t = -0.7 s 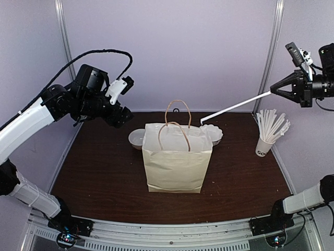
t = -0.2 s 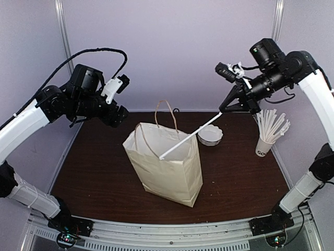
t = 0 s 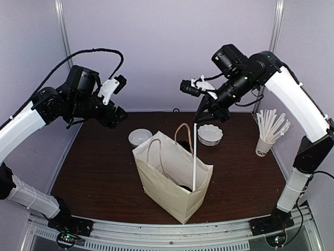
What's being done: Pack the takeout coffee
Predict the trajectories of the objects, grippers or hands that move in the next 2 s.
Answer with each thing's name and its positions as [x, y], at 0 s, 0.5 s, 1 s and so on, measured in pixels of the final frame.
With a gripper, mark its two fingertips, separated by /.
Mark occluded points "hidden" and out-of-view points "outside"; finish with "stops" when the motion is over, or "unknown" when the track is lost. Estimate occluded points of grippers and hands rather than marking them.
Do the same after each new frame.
white wrapped straw: [195, 158] [190, 159] [186, 161] hidden hidden
robot's left gripper: [113, 105]/[127, 116] [111, 107]/[125, 118] [112, 109]/[126, 120] [112, 108]/[126, 119] [97, 98]/[117, 110]
robot's right gripper: [196, 120]/[196, 120] [205, 112]/[205, 112] [185, 129]/[185, 129] [176, 120]/[177, 95] [241, 94]/[258, 84]

